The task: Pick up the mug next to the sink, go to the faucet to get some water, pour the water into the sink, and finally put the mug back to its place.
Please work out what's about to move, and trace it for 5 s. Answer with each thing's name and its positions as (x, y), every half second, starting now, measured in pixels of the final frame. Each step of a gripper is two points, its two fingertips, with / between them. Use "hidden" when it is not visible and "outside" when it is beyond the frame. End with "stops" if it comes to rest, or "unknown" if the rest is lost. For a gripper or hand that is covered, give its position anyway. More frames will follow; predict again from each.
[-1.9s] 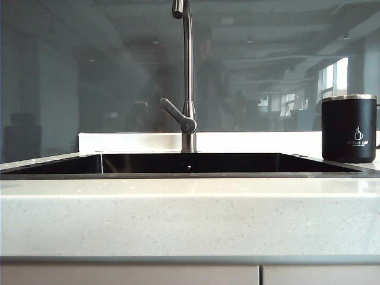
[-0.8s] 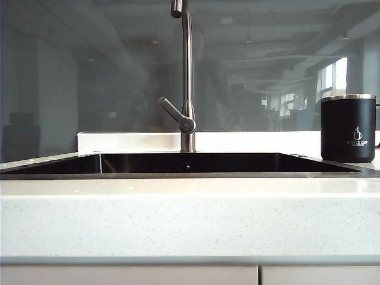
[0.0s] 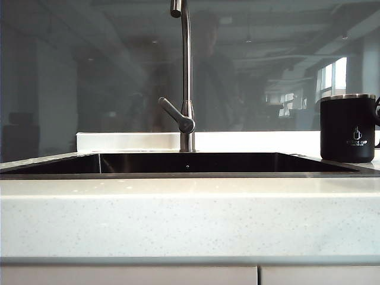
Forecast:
black mug with steel rim: (350, 128) (353, 126) (349, 107) (249, 69) (194, 61) (180, 42) (174, 33) stops
robot's left gripper: outside outside outside (87, 105)/(87, 105) (100, 102)/(100, 102) (120, 107)/(123, 106) (136, 122)/(143, 118) (163, 113)/(171, 102) (165, 99)/(171, 87) (168, 103)/(169, 90) (169, 103)/(169, 91)
robot's right gripper: (376, 123)/outside outside (375, 106)/(377, 106) (257, 59)/(259, 60) (224, 73)/(225, 74) (199, 48)/(201, 49) (200, 40)/(202, 41) stops

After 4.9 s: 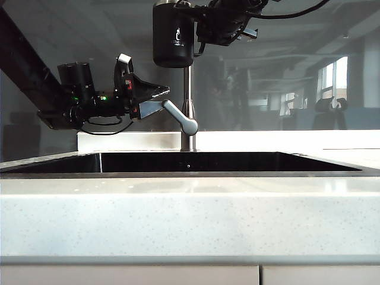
black mug with steel rim: (175, 34) (175, 35) (175, 36) (175, 37) (175, 39) (177, 40) (203, 38) (236, 43) (251, 47) (250, 45) (245, 42)
robot's left gripper: (169, 104)/(169, 90) (164, 101)/(170, 93) (162, 110)/(171, 101) (159, 110)/(170, 103) (154, 110)/(168, 103) (152, 113)/(161, 103) (149, 102)/(150, 101) stops
robot's right gripper: (200, 40)/(202, 40) (200, 41)/(202, 41) (200, 41)/(202, 41) (200, 42)/(202, 42) (200, 43)/(202, 43) (201, 43)/(203, 44) (227, 35)/(229, 34) (246, 24)/(247, 23) (249, 24)/(250, 22) (238, 21)/(238, 19) (224, 18)/(223, 16)

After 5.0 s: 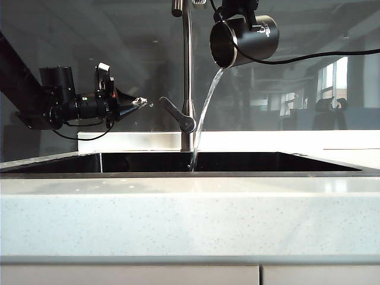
black mug with steel rim: (244, 42) (234, 40) (228, 48) (264, 66) (330, 91) (370, 115) (365, 126) stops
robot's right gripper: (223, 18)/(222, 16) (216, 16)/(216, 14) (231, 20)/(232, 20) (292, 59)/(295, 60) outside outside outside outside outside outside outside

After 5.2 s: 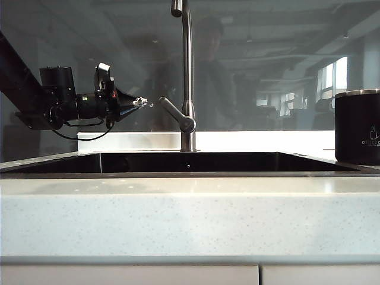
robot's right gripper: outside outside (378, 74)/(378, 74) (375, 88)/(376, 88) outside outside outside outside outside outside outside

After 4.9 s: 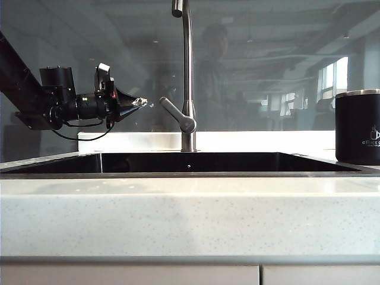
robot's left gripper: (147, 102)/(147, 101) (147, 102)/(147, 101) (147, 102)/(147, 102) (145, 103)/(145, 102) (110, 58)/(111, 58) outside outside outside outside outside outside

